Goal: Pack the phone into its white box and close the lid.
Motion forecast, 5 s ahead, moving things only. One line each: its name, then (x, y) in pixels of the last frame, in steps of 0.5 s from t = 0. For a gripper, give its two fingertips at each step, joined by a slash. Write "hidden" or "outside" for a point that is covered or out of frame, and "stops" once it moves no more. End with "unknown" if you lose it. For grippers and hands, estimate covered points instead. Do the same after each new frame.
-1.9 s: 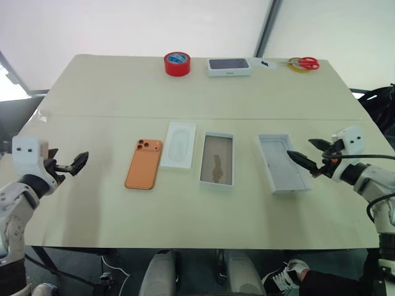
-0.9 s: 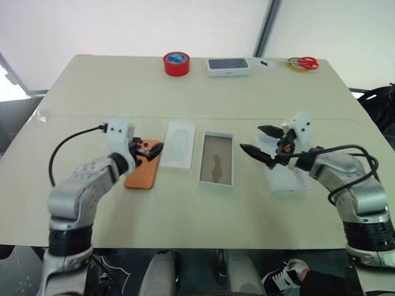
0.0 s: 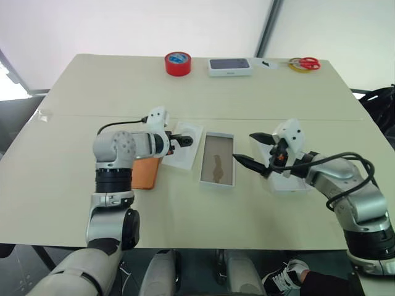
white insert tray: (183, 146) (186, 147) (181, 143) (196, 129) (214, 155) (216, 159) stops
left gripper: (193, 141)/(181, 136) (183, 148)/(180, 150) (173, 144)/(172, 146) (185, 129)/(183, 132) (203, 153)/(202, 158) (210, 153)/(206, 157) (184, 148)/(171, 147) (170, 181)/(159, 167) (166, 179)/(153, 166) (156, 167)/(139, 156) (140, 161)/(132, 162)
right gripper: (232, 155)/(249, 135) (231, 178)/(242, 154) (231, 179)/(242, 155) (241, 173)/(253, 150) (257, 168)/(270, 146) (255, 168)/(268, 146) (237, 147)/(241, 142) (217, 149)/(220, 146) (214, 149)/(216, 146) (206, 151)/(208, 149) (180, 160)/(182, 157)

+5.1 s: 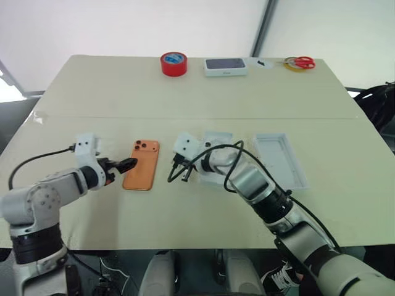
orange phone: (141, 165) (163, 168) (164, 167) (165, 166) (165, 166) (167, 150) (210, 145) (218, 151) (225, 156) stops
white box lid with phone picture: (281, 163) (281, 163) (281, 163) (281, 163) (281, 163) (283, 163) (287, 165) stops
left gripper: (137, 160)/(131, 164) (169, 165)/(157, 171) (168, 164)/(158, 170) (166, 164)/(159, 168) (163, 162)/(159, 166) (162, 147)/(159, 152) (206, 141)/(202, 145) (216, 144)/(212, 148) (231, 142)/(219, 149) (195, 141)/(190, 146) (202, 154)/(200, 156)
right gripper: (173, 162)/(175, 159) (175, 164)/(177, 162) (175, 165)/(177, 163) (176, 166)/(177, 164) (176, 167)/(178, 165) (209, 141)/(210, 139) (268, 145)/(270, 143) (264, 150)/(265, 148) (258, 155)/(259, 154) (254, 154)/(256, 152) (244, 158)/(246, 157)

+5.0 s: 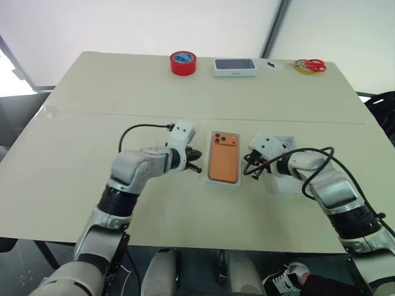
orange phone: (224, 158) (236, 163) (270, 180) stops
white box base: (223, 160) (236, 165) (270, 182) stops
white box lid with phone picture: (289, 165) (291, 166) (306, 164) (308, 163) (309, 163) (310, 163) (301, 153) (262, 137) (235, 172) (251, 170) (256, 171)
left gripper: (202, 154)/(200, 156) (219, 163)/(217, 165) (249, 179)/(247, 182) (241, 175)/(239, 178) (238, 180)/(236, 182) (235, 184)/(233, 186) (226, 178)/(224, 180) (208, 156)/(207, 158) (220, 161)/(218, 163) (241, 162)/(239, 165) (257, 163)/(256, 166)
right gripper: (244, 158)/(246, 157) (254, 166)/(256, 164) (288, 183)/(291, 180) (295, 185)/(301, 177) (294, 177)/(299, 172) (292, 170)/(297, 168) (286, 155)/(289, 156) (253, 133)/(257, 135) (225, 163)/(228, 164) (256, 152)/(258, 155) (295, 150)/(299, 149)

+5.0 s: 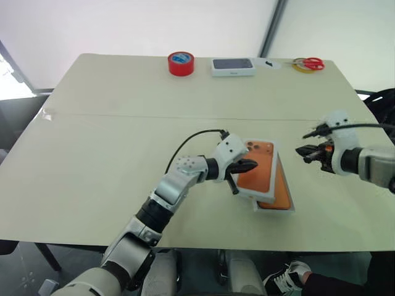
white box lid with phone picture: (256, 171) (252, 172) (257, 172) (268, 174) (275, 178) (275, 179) (275, 179) (275, 181) (272, 181) (270, 181) (268, 181)
left gripper: (257, 163)/(256, 166) (226, 156)/(224, 159) (237, 168)/(235, 171) (245, 171)/(244, 173) (252, 176)/(250, 178) (251, 176)/(249, 178) (251, 176)/(249, 178) (252, 178)/(250, 179) (222, 167)/(220, 169) (188, 154)/(186, 156) (154, 141)/(152, 144)
right gripper: (295, 150)/(299, 149) (285, 163)/(287, 158) (277, 165)/(279, 163) (285, 170)/(287, 168) (291, 175)/(293, 172) (291, 175)/(293, 173) (291, 176)/(293, 173) (291, 184)/(293, 181) (292, 171)/(294, 169) (292, 158)/(295, 156) (293, 144)/(295, 142)

